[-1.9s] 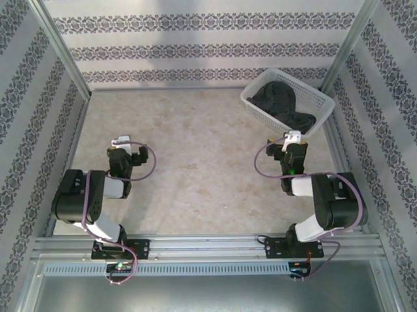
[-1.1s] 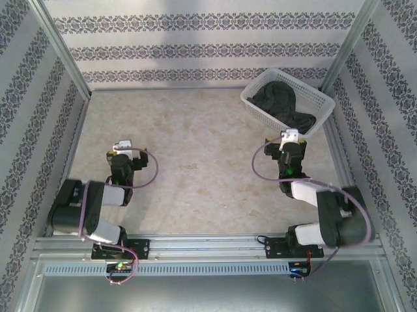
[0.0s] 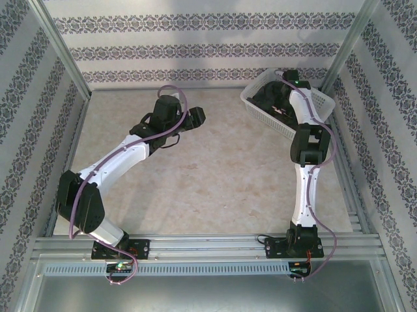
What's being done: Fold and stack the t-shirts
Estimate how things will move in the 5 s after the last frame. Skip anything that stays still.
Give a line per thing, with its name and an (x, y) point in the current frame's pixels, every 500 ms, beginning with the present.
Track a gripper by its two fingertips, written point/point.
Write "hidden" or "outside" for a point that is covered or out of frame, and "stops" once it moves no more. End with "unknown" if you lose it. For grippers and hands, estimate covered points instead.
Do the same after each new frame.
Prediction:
dark grey t-shirt: (280, 105) (285, 91) (253, 91) (230, 121) (208, 152) (203, 158) (189, 173) (185, 177) stops
robot's left gripper: (186, 119)/(202, 114) (179, 124)/(193, 120) (151, 130)/(166, 124) (134, 143)/(148, 136) (194, 169)/(212, 165) (213, 171)/(222, 164) (175, 185)/(176, 184) (133, 192)/(138, 180) (148, 177)/(157, 165) (161, 206)/(172, 194) (180, 209)/(186, 203)
robot's right gripper: (278, 113)/(283, 115) (297, 61)/(298, 62) (242, 29)/(242, 29) (186, 127)/(199, 127) (258, 143)/(269, 151) (259, 149)/(270, 156) (253, 154)/(264, 161) (230, 167)/(241, 172) (225, 175)/(236, 179) stops

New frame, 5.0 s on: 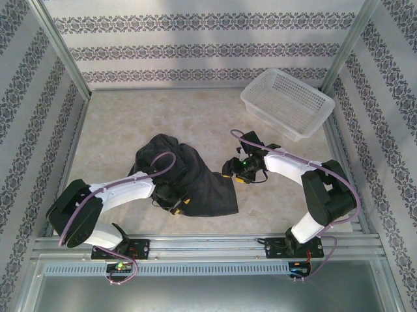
dark grey t-shirt: (183, 179) (172, 181) (161, 183) (185, 148) (218, 102) (208, 122) (191, 150) stops
robot's left gripper: (180, 210)/(186, 203) (151, 193)/(151, 193) (129, 193)/(129, 193) (138, 176)/(138, 176) (145, 97)/(145, 97) (131, 146)/(131, 146) (129, 153)/(129, 153) (120, 155)/(120, 155) (118, 158)/(119, 157) (118, 161)/(118, 161) (118, 163)/(118, 163)
robot's right gripper: (224, 175)/(235, 179) (218, 167)/(229, 171) (188, 160)/(199, 165) (191, 155)/(191, 156) (240, 65)/(241, 65) (221, 147)/(231, 151) (245, 161)/(252, 167) (224, 132)/(231, 138) (225, 118)/(231, 123) (222, 123)/(228, 127) (220, 121)/(227, 127)

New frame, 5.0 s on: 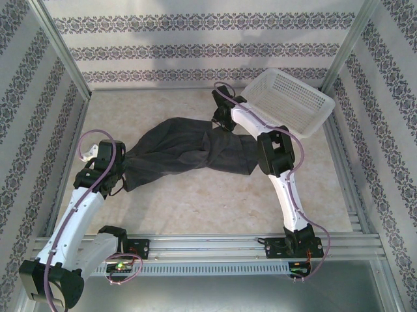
dark grey t-shirt: (191, 150) (192, 148) (194, 147) (195, 145) (207, 135) (207, 112) (183, 98) (185, 147) (182, 149) (171, 78) (165, 70)
white plastic basket: (287, 103) (289, 104) (290, 104) (291, 104) (302, 104) stops
robot's left gripper: (118, 163)/(118, 163) (117, 163)/(117, 163) (118, 163)/(118, 163) (136, 155)/(136, 155) (144, 149)/(144, 149) (111, 109)/(111, 109) (76, 53)/(76, 53) (103, 167)/(103, 166) (117, 174)/(117, 174) (78, 42)/(78, 42) (81, 122)/(82, 115)
robot's right gripper: (220, 121)/(227, 127) (221, 124)/(228, 129) (228, 127)/(228, 127) (243, 112)/(243, 112) (254, 101)/(254, 101) (272, 58)/(272, 58) (282, 23)/(282, 23) (283, 155)/(283, 155) (259, 138)/(259, 138) (263, 20)/(263, 21) (280, 92)/(284, 97)

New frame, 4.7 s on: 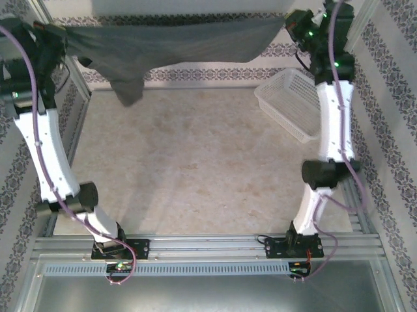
dark grey t-shirt: (166, 50) (164, 84) (161, 118) (164, 140) (174, 146) (177, 147) (177, 147) (177, 147) (176, 149) (177, 150) (180, 153)
robot's left gripper: (59, 32)/(59, 31) (103, 172)/(108, 159) (122, 199)/(126, 189) (121, 187)/(125, 177) (121, 185)/(126, 175) (135, 210)/(142, 201) (148, 233)/(157, 226) (142, 220)/(142, 220) (125, 219)/(125, 219) stops
robot's right gripper: (288, 17)/(288, 17) (265, 151)/(274, 160) (255, 156)/(262, 161) (238, 139)/(241, 141) (259, 159)/(262, 160) (264, 160)/(270, 164) (263, 157)/(271, 162) (266, 163)/(273, 168) (268, 170)/(274, 177) (266, 173)/(270, 177) (277, 179)/(277, 179)

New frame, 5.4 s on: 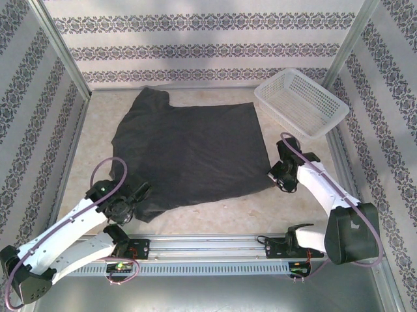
dark grey t-shirt: (184, 156) (188, 143) (187, 138) (186, 137) (185, 136) (185, 136) (185, 136) (185, 136) (185, 136) (188, 141) (189, 141)
robot's left gripper: (127, 208)/(127, 208) (125, 167)/(125, 167) (126, 145)/(126, 145) (124, 137)/(124, 137) (115, 147)/(126, 136) (113, 183)/(119, 173) (114, 178)/(116, 175) (112, 173)/(114, 171) (112, 180)/(117, 169) (118, 184)/(119, 174) (117, 178)/(119, 169)
robot's right gripper: (276, 182)/(276, 183) (270, 154)/(271, 154) (266, 139)/(266, 140) (264, 133)/(264, 133) (262, 133)/(270, 140) (264, 154)/(271, 161) (263, 157)/(270, 163) (262, 155)/(269, 162) (266, 157)/(266, 158) (271, 169)/(271, 170) (271, 169)/(271, 169)

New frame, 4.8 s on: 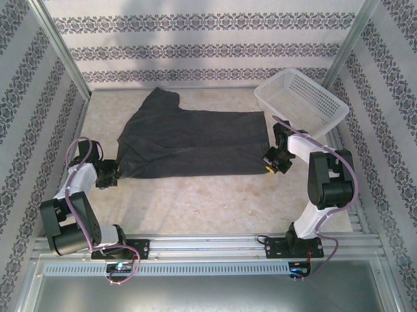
dark grey t-shirt: (189, 141) (189, 140) (188, 140) (187, 149) (187, 155) (189, 161) (190, 165) stops
robot's left gripper: (117, 180)/(118, 171) (119, 176)/(120, 170) (112, 168)/(112, 168) (109, 182)/(109, 182) (106, 199)/(107, 197) (122, 180)/(128, 171) (143, 191)/(146, 183) (148, 174)/(148, 174) (165, 154)/(165, 154) (157, 153)/(167, 149) (155, 167)/(160, 163)
robot's right gripper: (271, 169)/(271, 169) (270, 169)/(271, 169) (271, 169)/(271, 169) (271, 172)/(271, 172) (274, 196)/(275, 196) (248, 162)/(256, 167) (215, 154)/(222, 157) (215, 153)/(222, 156) (222, 152)/(228, 156) (228, 156)/(233, 160) (246, 168)/(250, 171)

